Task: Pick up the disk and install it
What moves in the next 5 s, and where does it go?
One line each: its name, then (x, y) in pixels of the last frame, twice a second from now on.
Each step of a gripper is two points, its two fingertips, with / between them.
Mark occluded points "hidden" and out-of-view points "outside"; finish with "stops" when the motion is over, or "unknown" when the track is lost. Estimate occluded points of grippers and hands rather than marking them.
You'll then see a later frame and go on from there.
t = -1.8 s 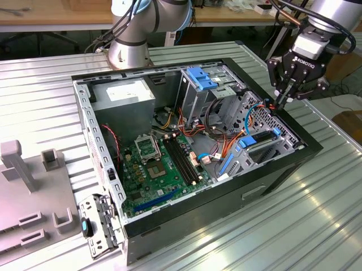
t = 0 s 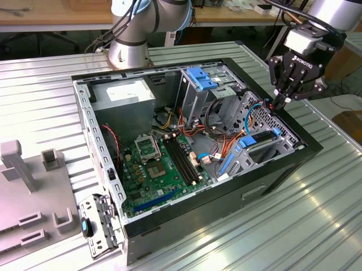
black SATA power connector: (275, 111) (274, 111) (274, 112) (273, 112) (271, 113) (270, 114) (269, 115) (268, 120) (267, 124) (267, 126) (267, 128)
gripper: (278, 104)/(280, 106) (278, 104)/(280, 106) (278, 104)/(280, 106) (278, 104)/(280, 106) (277, 104)/(279, 106) (277, 107)/(279, 108) (273, 111)/(275, 113) (274, 118)/(276, 119) (272, 120)/(274, 122) (270, 122)/(272, 124) (271, 124)/(273, 126)

